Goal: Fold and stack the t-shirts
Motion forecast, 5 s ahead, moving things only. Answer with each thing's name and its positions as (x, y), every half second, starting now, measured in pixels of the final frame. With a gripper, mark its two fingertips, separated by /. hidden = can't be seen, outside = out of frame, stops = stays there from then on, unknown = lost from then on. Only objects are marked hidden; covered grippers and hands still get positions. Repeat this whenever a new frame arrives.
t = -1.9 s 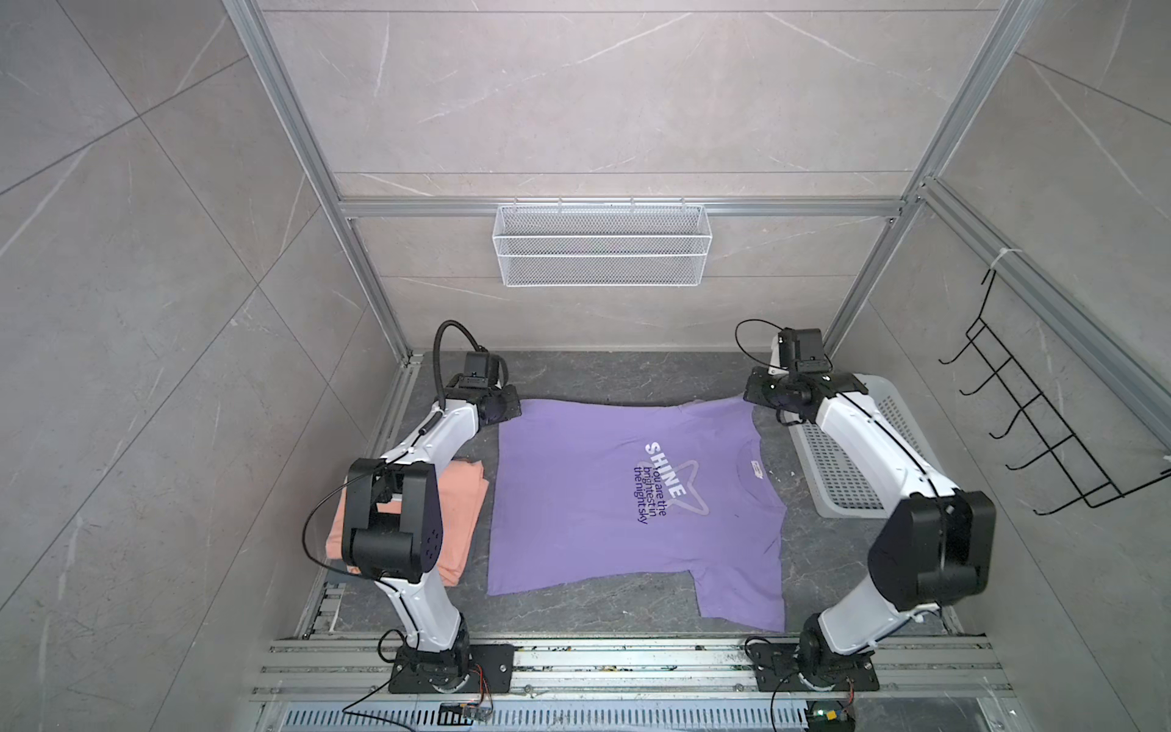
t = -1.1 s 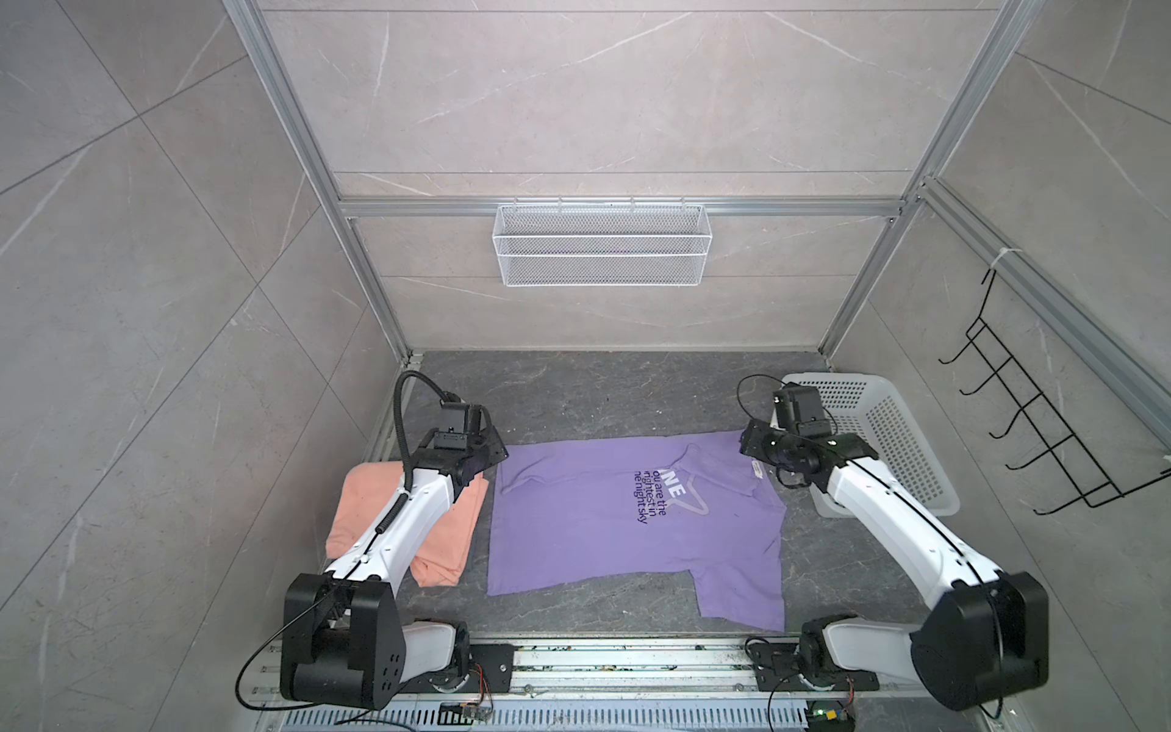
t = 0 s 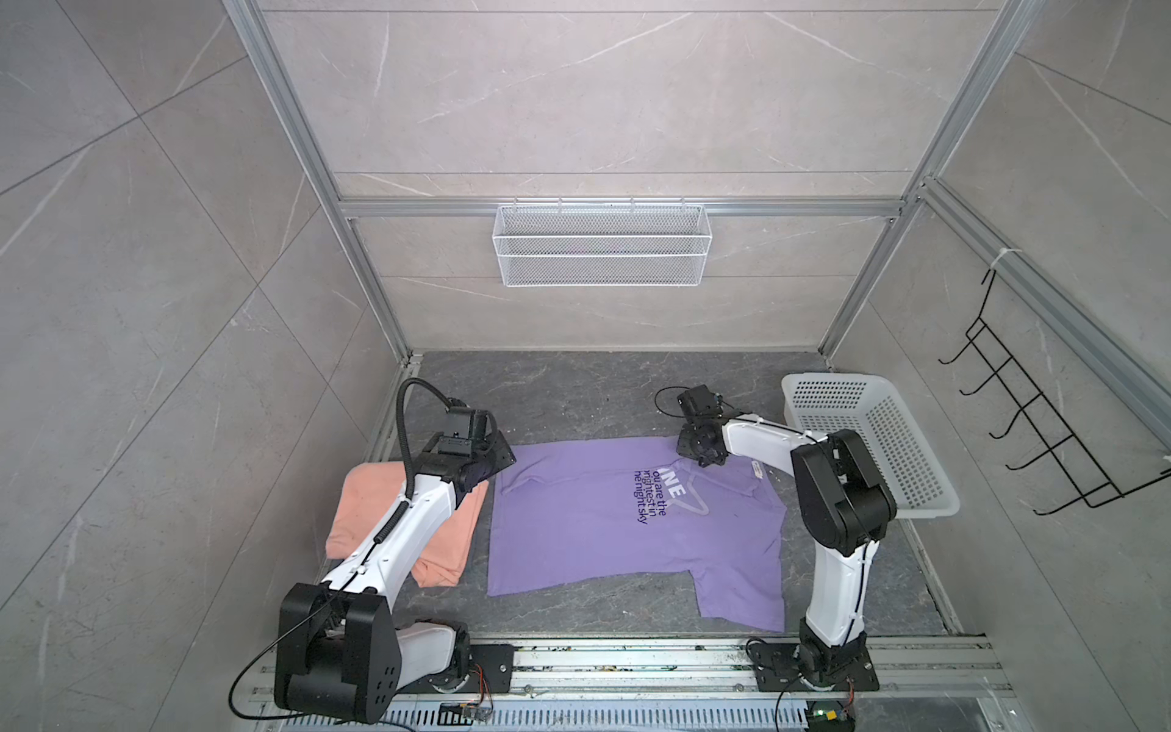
purple t-shirt: (642, 514) (642, 514) (642, 514) (642, 514) (642, 508) (640, 478) (639, 454) stops
left gripper: (516, 456)/(503, 470) (519, 460)/(505, 473) (528, 454)/(515, 468) (536, 452)/(524, 467) (550, 463)/(517, 488) (556, 434)/(523, 459) (547, 408)/(510, 430) (526, 478)/(492, 500) (516, 491)/(487, 514) (514, 490)/(498, 510) (514, 489)/(509, 497)
right gripper: (679, 450)/(704, 467) (679, 461)/(704, 480) (672, 482)/(699, 505) (693, 465)/(716, 489) (698, 468)/(739, 491) (701, 445)/(741, 465) (706, 414)/(747, 436) (735, 478)/(766, 501) (741, 515)/(773, 541) (741, 523)/(773, 549) (743, 537)/(755, 548)

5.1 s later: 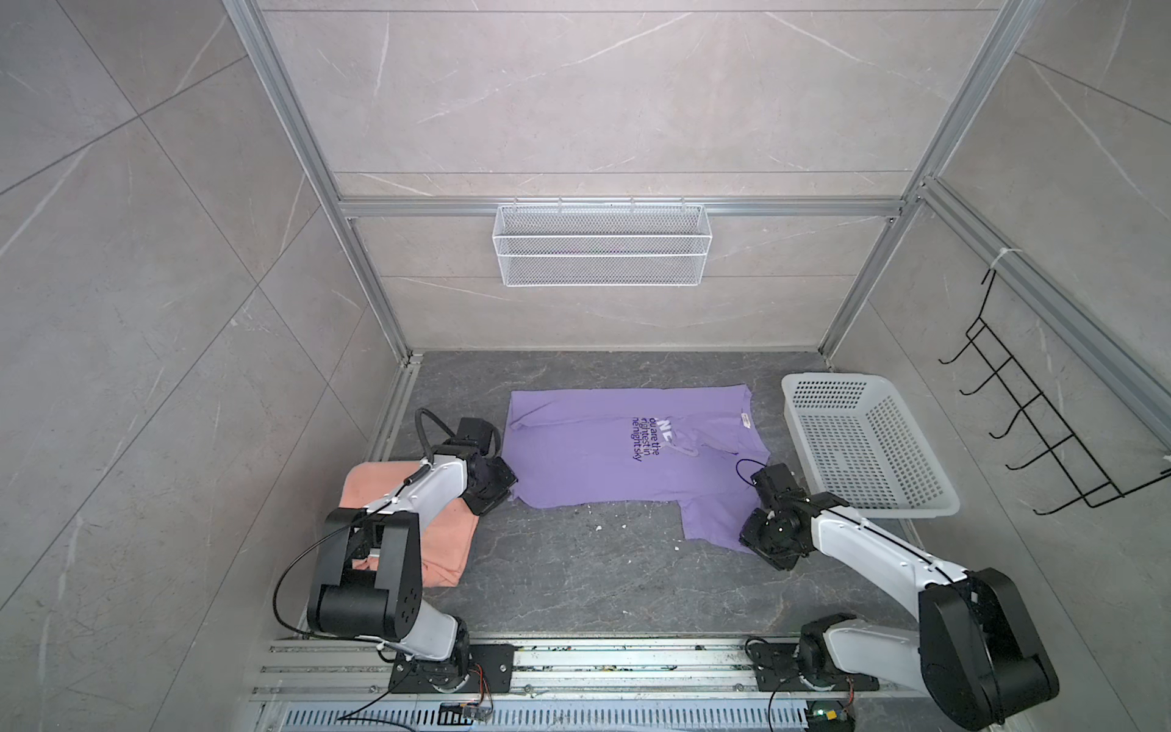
purple t-shirt: (640, 454) (636, 442) (633, 432) (633, 425) (633, 423) (632, 423) (631, 423) (631, 423) (631, 423) (631, 423) (618, 436)
left gripper: (514, 489)/(510, 494) (516, 455)/(512, 461) (514, 430)/(509, 436) (508, 415)/(500, 427) (510, 404)/(495, 427) (518, 403)/(498, 432) (524, 406)/(501, 436) (526, 410)/(501, 440) (564, 388)/(534, 410) (569, 410)/(534, 432) (564, 450)/(523, 474)
right gripper: (743, 540)/(750, 547) (727, 464)/(733, 472) (714, 403)/(721, 411) (712, 378)/(719, 386) (712, 384)/(723, 397) (703, 403)/(724, 430) (691, 400)/(716, 431) (665, 390)/(692, 414) (681, 403)/(712, 426) (697, 421)/(728, 450) (684, 401)/(712, 430)

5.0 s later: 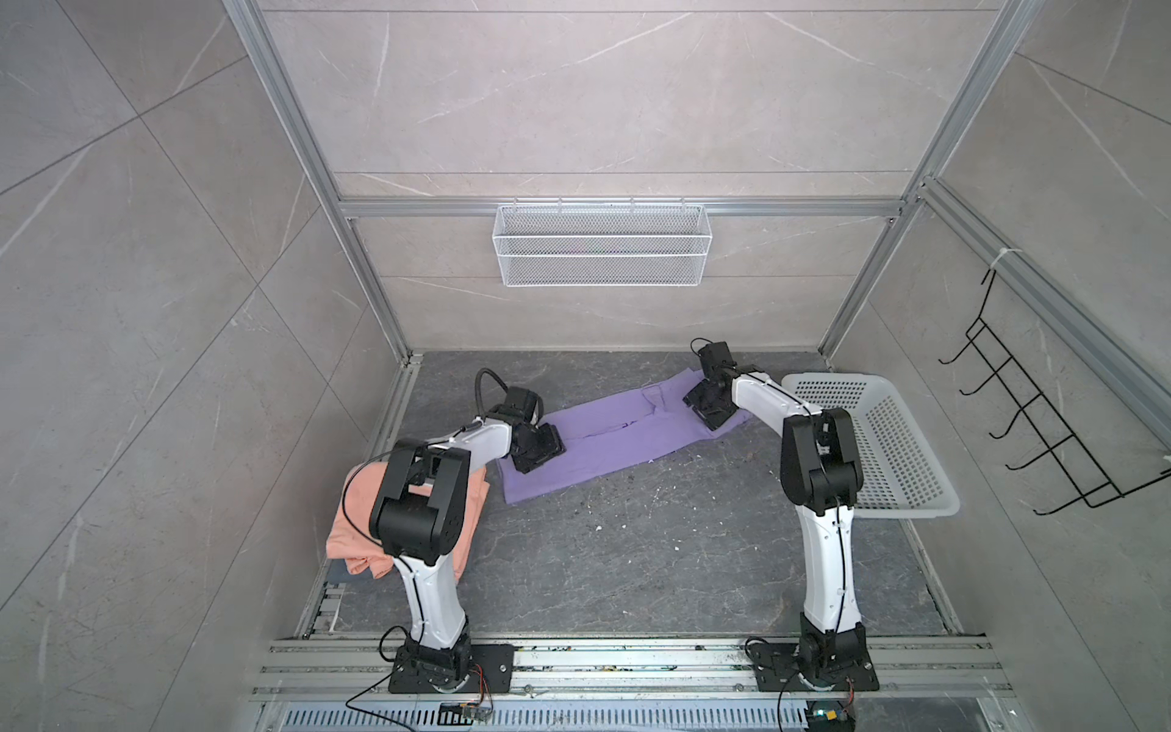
purple t-shirt: (618, 436) (602, 469) (598, 476) (602, 475) (621, 474) (631, 476) (631, 476) (631, 476) (631, 476) (631, 474) (634, 458)
left gripper: (564, 450)/(523, 474) (624, 522)/(581, 538) (622, 510)/(576, 528) (609, 516)/(564, 534) (648, 522)/(602, 537) (642, 527)/(597, 540) (578, 547)/(542, 567) (584, 567)/(549, 586) (582, 571)/(556, 586) (580, 571)/(573, 576) (595, 526)/(591, 531)
right gripper: (684, 401)/(712, 430) (636, 373)/(660, 398) (630, 364)/(655, 389) (621, 383)/(650, 405) (626, 374)/(655, 397) (650, 384)/(675, 404) (690, 494)/(712, 514) (673, 569)/(695, 591) (659, 573)/(679, 595) (659, 579)/(667, 587) (653, 543)/(659, 549)

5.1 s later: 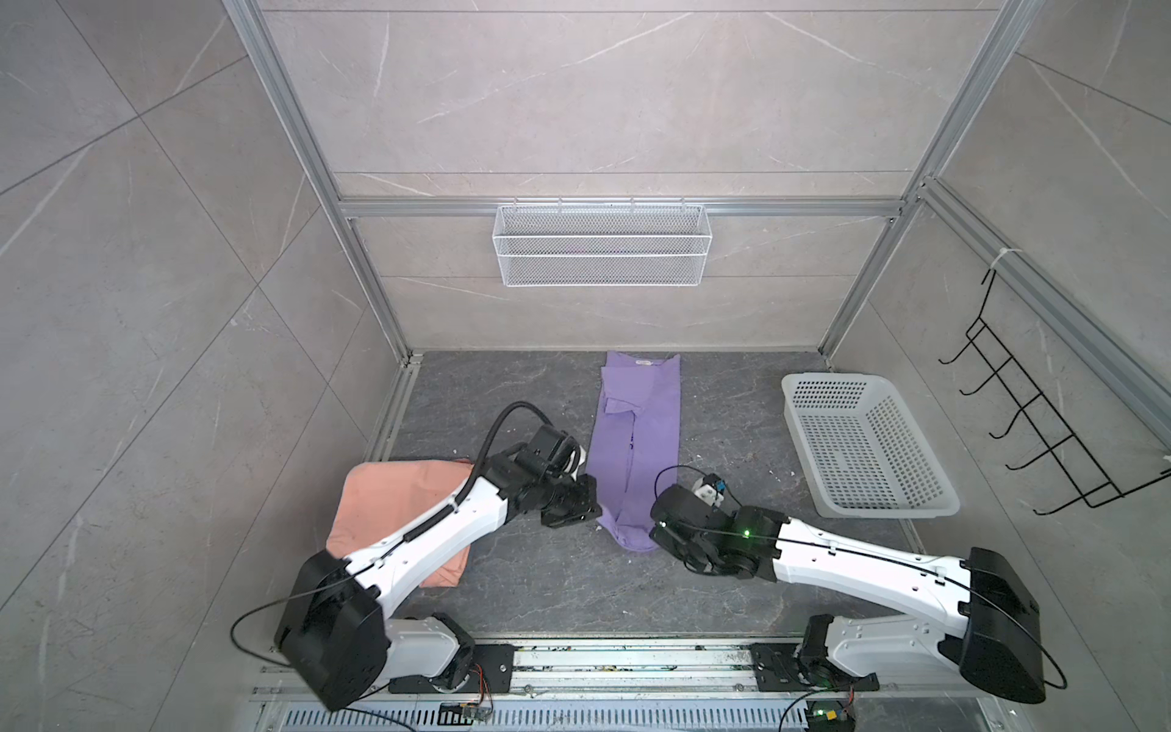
purple t-shirt: (635, 452) (635, 430) (635, 426) (635, 426) (635, 426) (634, 430) (629, 437) (622, 444) (614, 451) (611, 443) (610, 435)
left gripper: (600, 511)/(597, 516) (609, 432)/(604, 436) (611, 409)/(595, 420) (590, 442)/(567, 460) (594, 475)/(573, 495) (596, 477)/(584, 489) (591, 477)/(585, 482) (586, 455)/(581, 461) (582, 434)/(576, 439) (582, 417)/(575, 423) (580, 431)/(573, 437)
right gripper: (651, 531)/(657, 536) (653, 437)/(659, 445) (665, 411)/(680, 431) (677, 454)/(698, 479) (666, 491)/(689, 518) (665, 486)/(678, 504) (669, 479)/(673, 486) (656, 453)/(661, 460) (643, 428)/(648, 435) (642, 410)/(648, 418) (645, 428)/(651, 435)

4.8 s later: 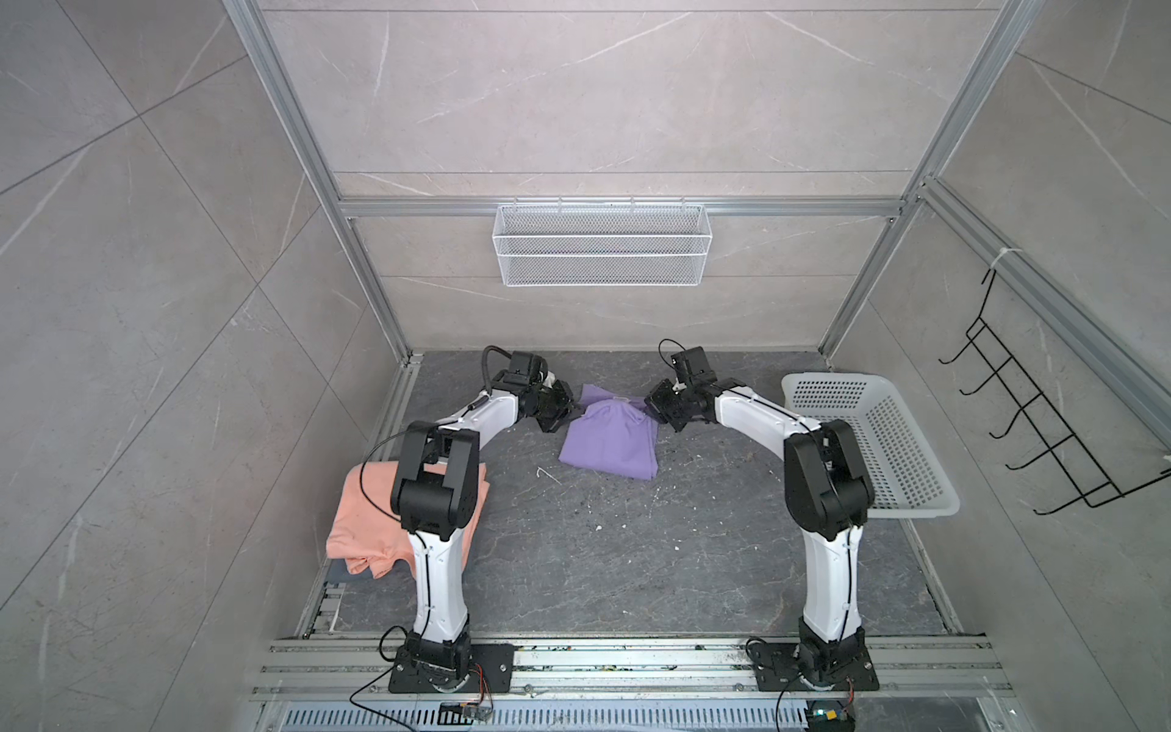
purple t-shirt: (611, 434) (609, 437) (595, 483) (596, 478) (597, 463) (591, 437) (587, 425) (587, 425) (591, 429) (603, 457) (609, 474)
left gripper: (584, 408)/(576, 415) (574, 465)/(569, 470) (569, 509)/(564, 514) (570, 455)/(564, 462) (572, 428)/(565, 436) (562, 404)/(554, 412) (547, 384)/(534, 403) (567, 389)/(547, 415) (588, 415)/(565, 443) (615, 450)/(587, 480) (608, 462)/(573, 486)
right gripper: (646, 403)/(651, 410) (644, 467)/(650, 472) (644, 501)/(650, 507) (630, 451)/(637, 458) (625, 421)/(631, 428) (623, 398)/(628, 407) (628, 379)/(642, 399) (611, 383)/(633, 410) (601, 399)/(624, 422) (613, 388)/(638, 408) (640, 405)/(665, 425)

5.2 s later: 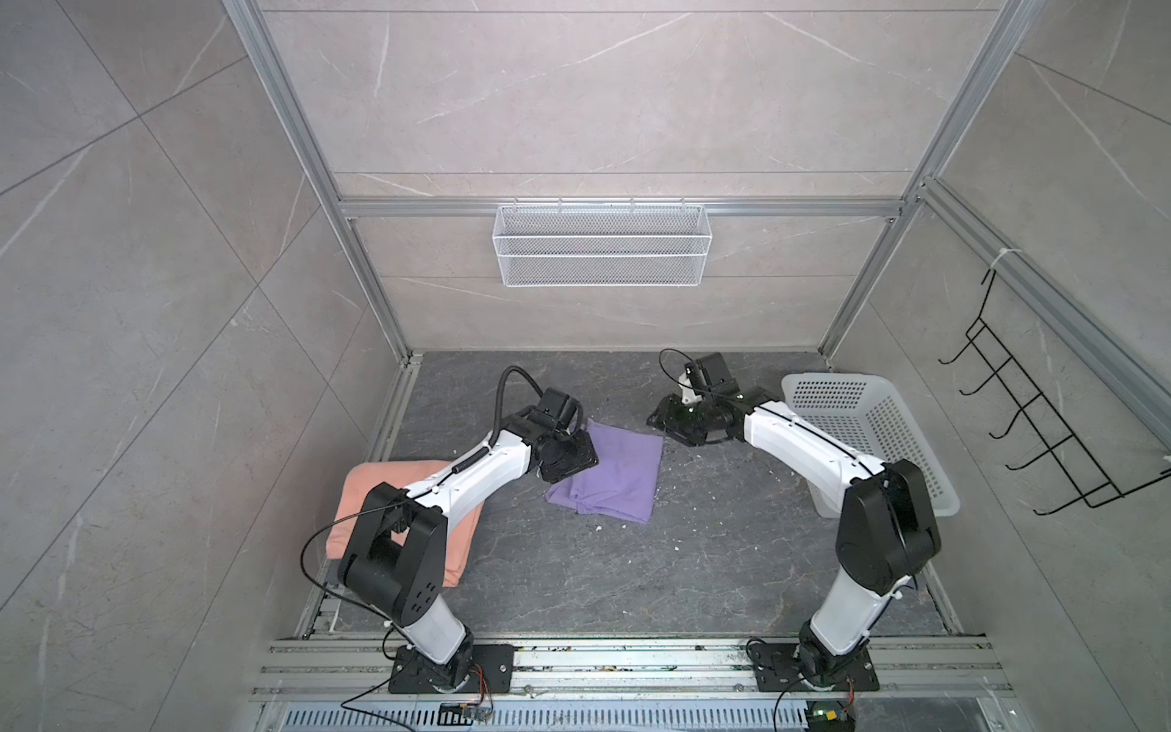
purple t-shirt: (609, 474) (609, 473) (604, 472) (572, 470) (563, 461) (537, 453) stops
left gripper: (597, 461)/(558, 481) (593, 466)/(563, 474) (582, 466)/(570, 471) (550, 468)/(539, 473) (542, 444)/(534, 451) (518, 440)/(511, 446) (535, 426)/(528, 431) (535, 428)/(526, 435) (508, 454)/(493, 466) (500, 456)/(482, 476) (507, 454)/(490, 476)
right gripper: (650, 421)/(675, 441) (664, 456)/(691, 477) (668, 458)/(693, 480) (666, 461)/(693, 483) (666, 461)/(693, 483) (668, 463)/(694, 484) (670, 465)/(695, 485) (668, 468)/(695, 487) (659, 459)/(688, 476) (647, 437)/(674, 455) (642, 432)/(670, 450)

